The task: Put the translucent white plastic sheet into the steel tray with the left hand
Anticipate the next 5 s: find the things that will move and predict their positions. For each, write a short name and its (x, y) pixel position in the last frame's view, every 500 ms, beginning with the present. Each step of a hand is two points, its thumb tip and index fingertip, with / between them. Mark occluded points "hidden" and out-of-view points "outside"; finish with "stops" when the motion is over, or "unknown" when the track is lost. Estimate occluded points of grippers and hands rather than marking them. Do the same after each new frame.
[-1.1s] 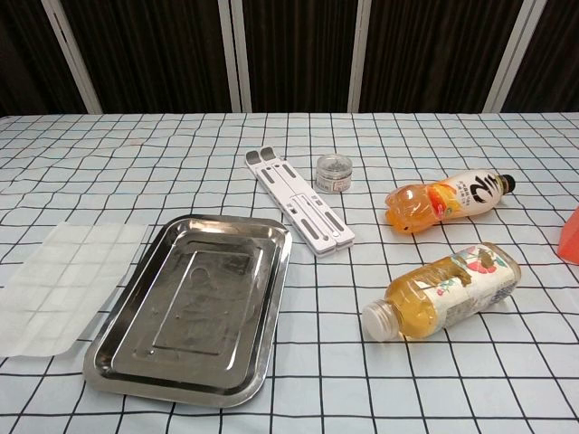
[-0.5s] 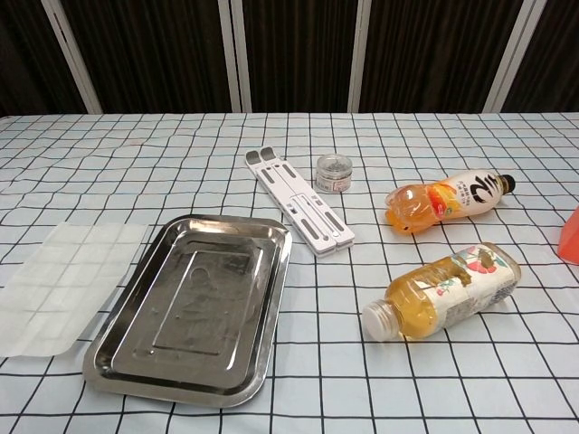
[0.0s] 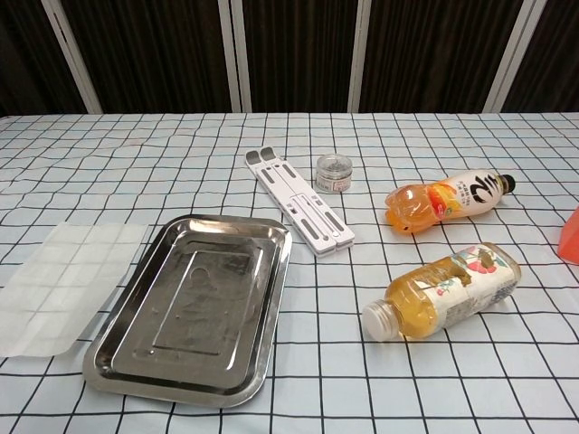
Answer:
translucent white plastic sheet: (62, 287) (62, 287) (66, 284) (72, 277) (88, 235) (130, 148) (197, 242) (202, 296) (197, 303) stops
five-fingered robot hand: outside (0, 335)/(0, 303) (0, 334)/(4, 323) (0, 320)/(2, 316) (24, 234)/(27, 232) (88, 68)/(94, 66) (144, 205)/(151, 204) (136, 296)/(153, 285) (99, 329)/(155, 277) (75, 338)/(165, 261) (101, 334)/(178, 295)

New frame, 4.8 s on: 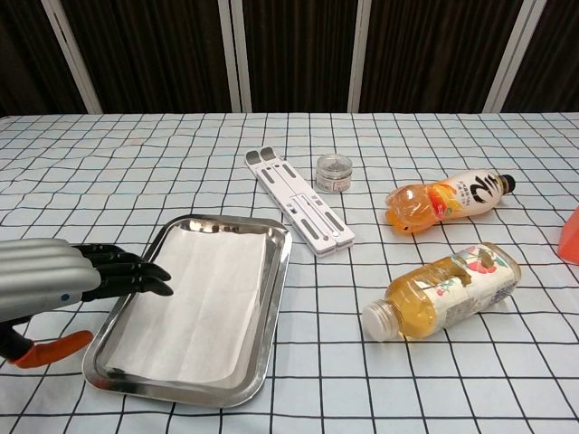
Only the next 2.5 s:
five-fingered robot hand: (92, 335)/(173, 293) (111, 333)/(184, 299) (116, 336)/(188, 306) stops

